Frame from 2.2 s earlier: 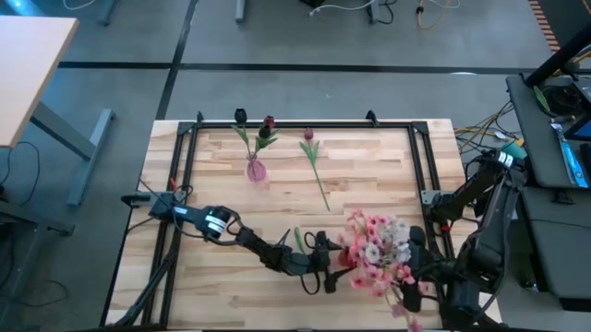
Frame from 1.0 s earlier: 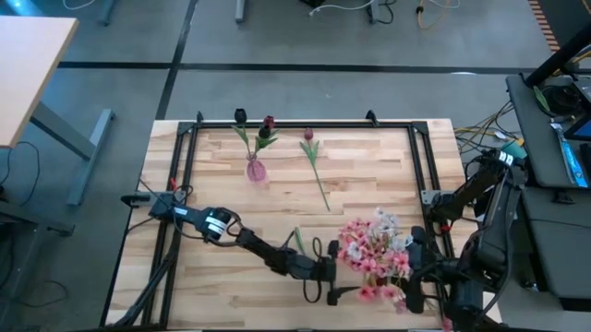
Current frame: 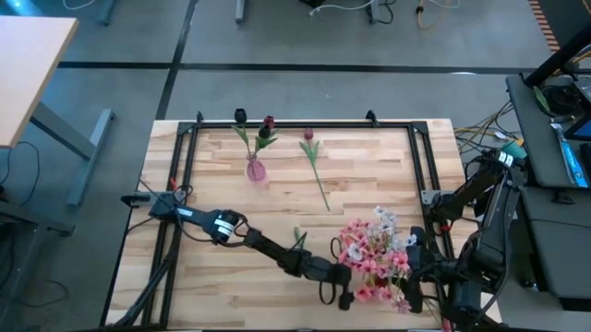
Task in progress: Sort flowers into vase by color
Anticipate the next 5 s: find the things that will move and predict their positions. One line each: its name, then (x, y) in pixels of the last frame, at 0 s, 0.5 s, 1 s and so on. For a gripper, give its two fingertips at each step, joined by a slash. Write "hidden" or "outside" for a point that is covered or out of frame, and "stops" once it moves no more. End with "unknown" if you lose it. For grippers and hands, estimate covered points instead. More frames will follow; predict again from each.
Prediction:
pink blossom sprig with long stem: (388, 279) (385, 279) (384, 281) (380, 279) (373, 274) (371, 272) (373, 272) (375, 263) (371, 255) stops
bunch of pink and white blossoms: (378, 241) (376, 240) (374, 242) (372, 240) (369, 237) (369, 234) (370, 236) (372, 225) (372, 222) stops
robot's left gripper: (376, 271)/(375, 295) (384, 277)/(381, 298) (381, 270)/(381, 287) (373, 255)/(376, 272) (362, 249)/(366, 266) (362, 250)/(365, 267) (361, 250)/(364, 267) (361, 249)/(365, 267) (359, 249)/(363, 270) (354, 256)/(358, 278) (341, 251)/(346, 272)
robot's right gripper: (379, 275)/(382, 254) (377, 278)/(380, 257) (375, 279)/(378, 258) (374, 276)/(378, 255) (369, 268)/(373, 247) (366, 268)/(372, 241) (370, 266)/(378, 242) (369, 257)/(380, 236) (367, 252)/(380, 235) (367, 244)/(380, 230) (365, 240)/(379, 229)

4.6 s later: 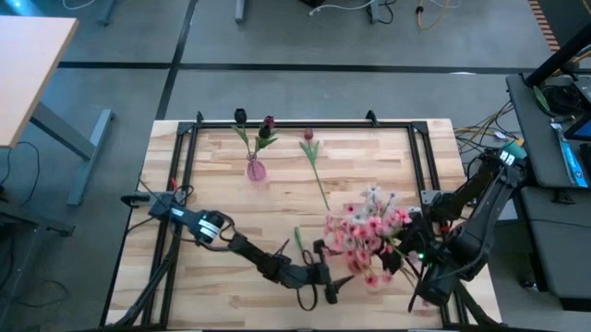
robot's left gripper: (351, 254)/(356, 275) (343, 255)/(346, 278) (370, 278)/(369, 305) (393, 258)/(396, 278) (387, 256)/(392, 274) (385, 257)/(391, 277) (390, 254)/(394, 270) (391, 258)/(393, 263) (391, 270)/(391, 270) stops
robot's right gripper: (366, 241)/(379, 228) (365, 240)/(379, 229) (365, 239)/(378, 228) (364, 242)/(376, 229) (363, 242)/(376, 229) (363, 243)/(376, 229) (362, 242)/(375, 228) (359, 244)/(372, 230) (360, 243)/(372, 226) (361, 235)/(374, 218) (364, 228)/(377, 212)

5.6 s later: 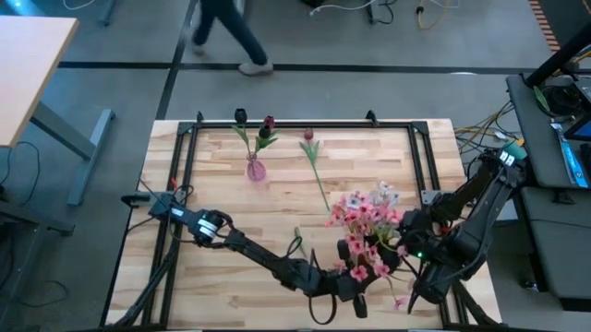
bunch of pink and white blossoms: (365, 215) (369, 220) (368, 221) (364, 215) (362, 215) (361, 216) (360, 217) (356, 220) (347, 224) stops
robot's left gripper: (387, 272)/(387, 272) (387, 272)/(387, 272) (387, 269)/(387, 269) (386, 270)/(386, 270) (384, 264)/(385, 267) (382, 259)/(387, 272) (380, 269)/(385, 287) (378, 274)/(384, 291) (376, 281)/(380, 299) (375, 285)/(379, 302) (372, 286)/(376, 304)
robot's right gripper: (365, 234)/(379, 218) (371, 250)/(385, 234) (370, 244)/(385, 231) (373, 236)/(386, 224) (375, 239)/(387, 226) (375, 224)/(386, 206) (382, 219)/(391, 192) (383, 219)/(391, 192) (394, 195)/(404, 171) (389, 207)/(399, 182) (396, 210)/(407, 191)

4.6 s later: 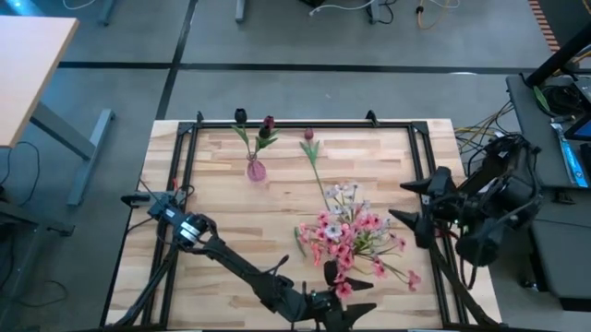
robot's left gripper: (374, 286)/(378, 303) (371, 282)/(375, 301) (369, 280)/(372, 300) (367, 290)/(368, 312) (360, 296)/(357, 317) (348, 291)/(345, 310) (340, 293)/(332, 310) (343, 282)/(339, 296) (323, 298)/(319, 305) (332, 283)/(328, 289) (334, 287)/(329, 293)
robot's right gripper: (390, 209)/(400, 185) (396, 213)/(407, 195) (391, 225)/(400, 204) (387, 238)/(395, 212) (384, 260)/(390, 230) (381, 272)/(388, 245) (386, 280)/(391, 252) (369, 281)/(374, 256) (364, 287)/(367, 261) (348, 280)/(351, 254) (331, 262)/(336, 235)

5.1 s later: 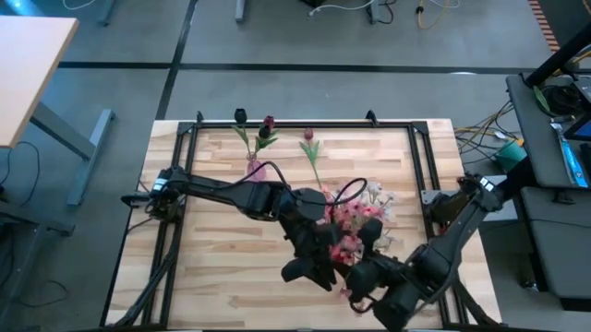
robot's left gripper: (334, 286)/(330, 292) (317, 292)/(312, 297) (306, 278)/(297, 284) (305, 266)/(291, 272) (270, 217)/(262, 240) (257, 232)/(251, 255) (253, 228)/(250, 248) (253, 214)/(255, 231) (250, 198)/(255, 214) (254, 187)/(258, 203) (245, 180)/(249, 196)
robot's right gripper: (329, 256)/(333, 229) (328, 253)/(333, 226) (331, 259)/(336, 231) (338, 264)/(341, 230) (379, 242)/(385, 205) (401, 224)/(406, 191) (403, 218)/(407, 187) (410, 176)/(418, 154) (393, 154)/(407, 137) (359, 120)/(377, 107) (356, 126)/(374, 119)

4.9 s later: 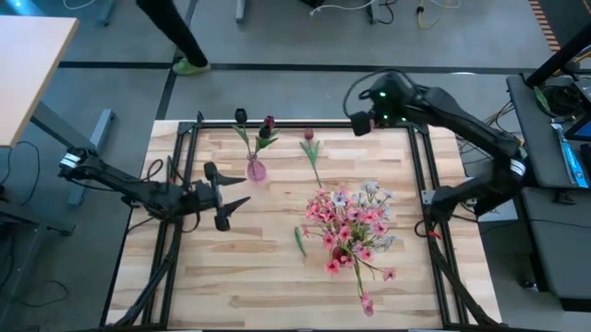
red tulip with green stem: (314, 164) (314, 164) (314, 164) (314, 164) (313, 164) (312, 164) (310, 164) (314, 157) (335, 139) (356, 121) (372, 107)
robot's left gripper: (247, 181)/(251, 197) (234, 170)/(236, 185) (229, 168)/(231, 183) (229, 167)/(232, 183) (229, 167)/(232, 183) (228, 167)/(232, 183) (228, 167)/(232, 183) (228, 167)/(232, 183) (227, 165)/(231, 181) (243, 174)/(244, 194) (291, 168)/(290, 190)
robot's right gripper: (354, 120)/(372, 113) (340, 138)/(355, 129) (328, 141)/(339, 129) (321, 157)/(331, 143) (314, 165)/(323, 149) (310, 171)/(319, 157) (308, 168)/(312, 162) (310, 166)/(310, 166) (325, 144)/(325, 144) (359, 129)/(359, 129) (381, 118)/(381, 118)

